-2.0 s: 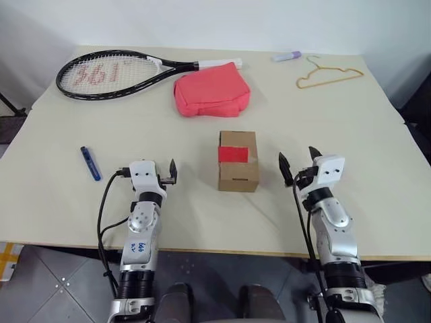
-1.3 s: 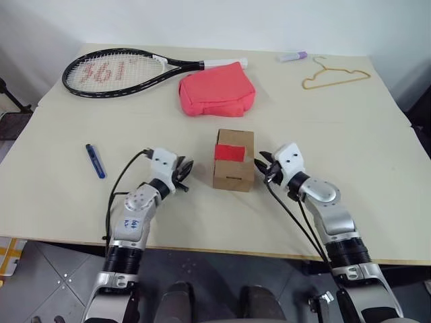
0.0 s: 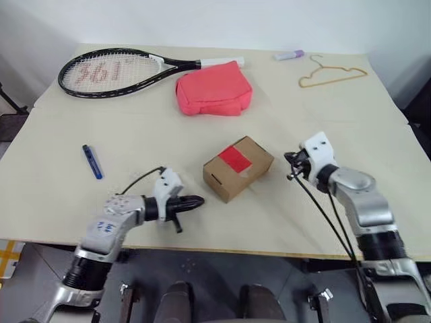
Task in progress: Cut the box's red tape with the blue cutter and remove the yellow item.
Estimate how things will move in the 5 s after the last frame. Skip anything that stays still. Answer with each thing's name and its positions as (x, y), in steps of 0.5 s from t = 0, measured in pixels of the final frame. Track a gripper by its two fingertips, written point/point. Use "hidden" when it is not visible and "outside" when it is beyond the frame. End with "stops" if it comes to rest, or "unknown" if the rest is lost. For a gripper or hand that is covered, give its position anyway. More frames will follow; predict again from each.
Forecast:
cardboard box with red tape: (238, 168) (252, 157) (259, 169) (259, 169) (255, 169) (245, 175) (242, 175) (247, 176) stops
left gripper: (204, 199)/(204, 202) (219, 155)/(219, 158) (205, 168)/(205, 170) (240, 176)/(240, 179) (237, 187)/(237, 189) (236, 194)/(236, 196) (192, 193)/(198, 198) (37, 227)/(54, 224) (49, 190)/(85, 182) (84, 164)/(116, 161) (94, 165)/(112, 159)
right gripper: (284, 156)/(286, 153) (280, 176)/(281, 174) (277, 206)/(278, 203) (294, 153)/(294, 151) (281, 169)/(282, 167) (269, 173)/(270, 170) (282, 172)/(287, 162) (264, 194)/(270, 157) (267, 208)/(275, 165) (264, 204)/(272, 161) (259, 204)/(269, 160)

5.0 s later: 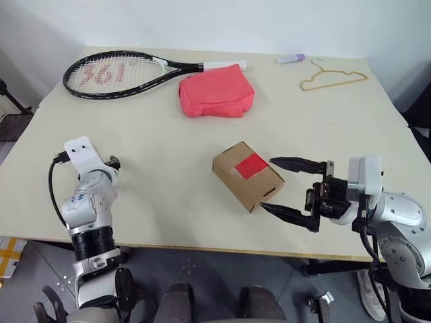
blue cutter: (96, 162) (118, 161) (171, 195) (234, 225) (235, 224) (234, 223) (234, 223) (234, 223) (233, 223) (231, 221) (233, 212)
left gripper: (94, 165)/(112, 159) (116, 166)/(124, 165) (166, 198)/(166, 202) (227, 221)/(227, 226) (229, 221)/(228, 226) (226, 221)/(226, 226) (226, 221)/(226, 226) (227, 221)/(226, 226) (226, 220)/(225, 226) (224, 217)/(224, 223) (225, 208)/(225, 215)
right gripper: (259, 204)/(269, 160) (266, 205)/(275, 162) (272, 219)/(279, 182) (269, 235)/(270, 225) (262, 227)/(263, 224) (256, 226)/(257, 223) (256, 226)/(258, 222) (250, 225)/(251, 221) (246, 223)/(247, 219) (248, 222)/(250, 214) (244, 226)/(253, 216)

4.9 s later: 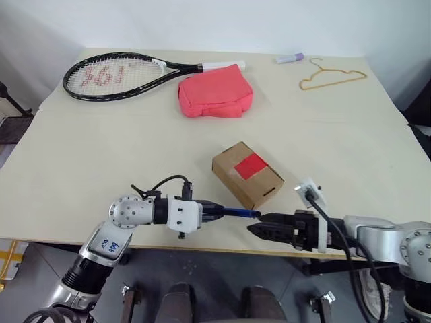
blue cutter: (232, 212) (234, 213) (233, 211) (238, 207) (268, 184) (276, 133) (278, 133) (279, 139) (278, 125) (277, 138) (277, 141)
left gripper: (224, 208)/(224, 215) (226, 209)/(226, 215) (226, 206)/(225, 218) (216, 195)/(216, 213) (191, 158)/(191, 160) (244, 149)/(244, 151) (244, 157)/(244, 159) (244, 158)/(244, 160) stops
right gripper: (247, 228)/(258, 217) (230, 216)/(233, 213) (232, 214)/(234, 211) (241, 210)/(244, 206) (276, 186)/(278, 183) (279, 136)/(281, 132) (280, 135)/(282, 132) (280, 140)/(282, 137) (280, 128)/(282, 124) (279, 140)/(281, 137) (279, 143)/(281, 139)

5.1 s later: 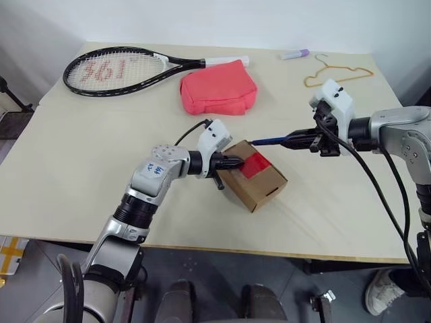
blue cutter: (277, 141) (283, 141) (281, 128) (277, 140) (280, 135) (279, 145) (279, 143) (279, 141) (278, 135) (278, 138) (277, 141)
right gripper: (279, 143)/(281, 139) (285, 143)/(287, 139) (284, 131)/(286, 127) (280, 142)/(282, 139) (281, 138)/(284, 134) (280, 147)/(282, 143) (281, 145)/(283, 141) (281, 143)/(283, 139) (281, 138)/(283, 134) (280, 141)/(282, 137) (279, 143)/(281, 139)

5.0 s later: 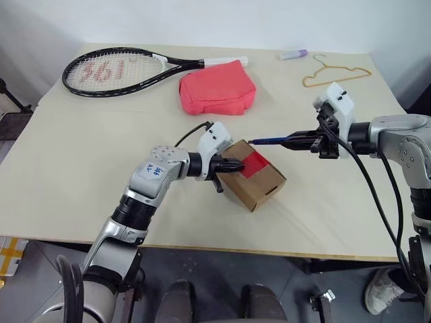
blue cutter: (277, 141) (277, 146) (277, 143) (280, 145) (282, 148) (289, 155) (301, 167) (312, 180) (328, 179) (348, 177) (347, 180)
left gripper: (244, 164)/(244, 166) (244, 165)/(244, 167) (247, 165)/(247, 167) (251, 165)/(251, 167) (252, 165)/(252, 167) (254, 166)/(254, 168) (254, 166)/(254, 168) (253, 166)/(253, 168) (230, 174)/(230, 177) (200, 184)/(200, 187) (206, 194)/(206, 196)
right gripper: (279, 143)/(281, 139) (279, 148)/(281, 144) (279, 146)/(280, 142) (283, 147)/(284, 144) (287, 152)/(288, 147) (296, 161)/(297, 155) (306, 176)/(309, 169) (317, 190)/(320, 182) (332, 190)/(338, 182) (351, 189)/(360, 182) (308, 170)/(314, 160)

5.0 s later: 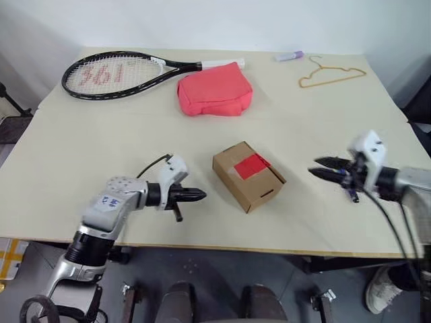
cardboard box with red tape: (249, 177) (240, 180) (220, 187) (221, 189) (223, 190) (228, 190) (230, 192) (228, 192) (224, 194) (229, 194) (258, 188)
left gripper: (206, 194)/(206, 196) (218, 188)/(218, 191) (195, 201)/(195, 203) (195, 198)/(195, 201) (223, 174)/(223, 176) (222, 174)/(222, 176) (224, 175)/(224, 178) (223, 176)/(223, 178) (220, 179)/(220, 181) (220, 181)/(220, 184) (240, 179)/(240, 182)
right gripper: (308, 170)/(314, 160) (264, 189)/(265, 185) (241, 204)/(242, 201) (261, 197)/(266, 188) (242, 186)/(252, 174) (259, 186)/(270, 174) (259, 198)/(269, 179) (250, 198)/(258, 188) (239, 197)/(243, 194) (244, 195)/(246, 192) (270, 182)/(272, 179)

